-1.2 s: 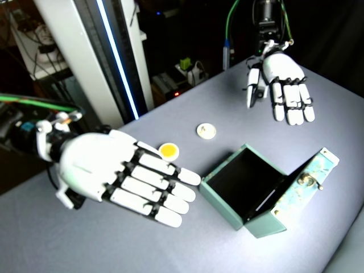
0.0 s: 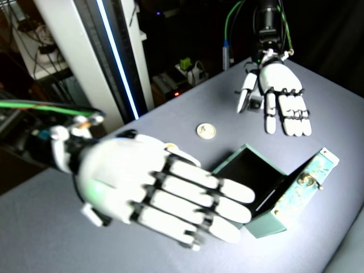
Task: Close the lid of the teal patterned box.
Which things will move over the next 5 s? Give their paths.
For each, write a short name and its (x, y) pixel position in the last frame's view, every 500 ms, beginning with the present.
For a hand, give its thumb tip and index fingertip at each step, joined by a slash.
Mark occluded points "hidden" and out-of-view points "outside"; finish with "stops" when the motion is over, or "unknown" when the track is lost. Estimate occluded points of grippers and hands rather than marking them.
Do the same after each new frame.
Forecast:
teal patterned box lid: (292, 193) (292, 193) (292, 193) (292, 193) (289, 189) (279, 181) (272, 178) (267, 175) (259, 172) (254, 172) (249, 174)
left robot hand: (199, 165)/(253, 197) (241, 181)/(317, 226) (256, 183)/(327, 228) (264, 183)/(324, 224) (266, 181)/(309, 223) (256, 168)/(292, 201) (245, 158)/(277, 187) (234, 150)/(263, 176) (220, 143)/(250, 169) (214, 144)/(238, 168) (198, 144)/(226, 173)
right robot hand: (239, 112)/(271, 133) (239, 129)/(268, 153) (240, 135)/(268, 161) (240, 138)/(269, 165) (241, 139)/(269, 166) (238, 137)/(263, 163) (235, 131)/(261, 155) (234, 125)/(260, 148) (231, 123)/(257, 142) (227, 118)/(253, 136) (233, 102)/(254, 125)

